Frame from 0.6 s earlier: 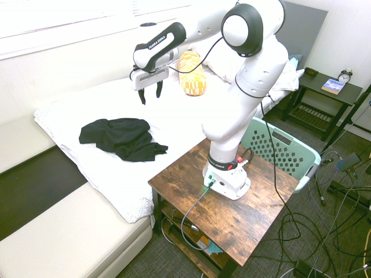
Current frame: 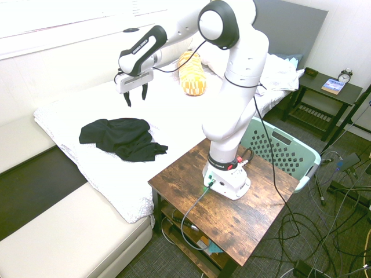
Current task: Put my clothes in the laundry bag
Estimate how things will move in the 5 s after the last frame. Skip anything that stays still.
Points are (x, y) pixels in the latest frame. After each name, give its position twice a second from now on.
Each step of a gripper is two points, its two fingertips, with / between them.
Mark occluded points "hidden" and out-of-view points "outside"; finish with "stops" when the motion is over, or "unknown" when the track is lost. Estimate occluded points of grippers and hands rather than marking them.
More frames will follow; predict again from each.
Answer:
black garment: (123, 139) (123, 139) (123, 139) (123, 139) (123, 139) (124, 139) (126, 134) (127, 125) (135, 90) (193, 76) (227, 89)
robot gripper: (130, 107)/(144, 100) (122, 120)/(135, 112) (113, 134)/(127, 125) (108, 143)/(122, 134) (111, 145)/(123, 137) (116, 144)/(122, 141) (119, 126)/(121, 125) (119, 100)/(122, 99) (138, 49)/(141, 49) (194, 30)/(196, 30) (241, 53)/(244, 54)

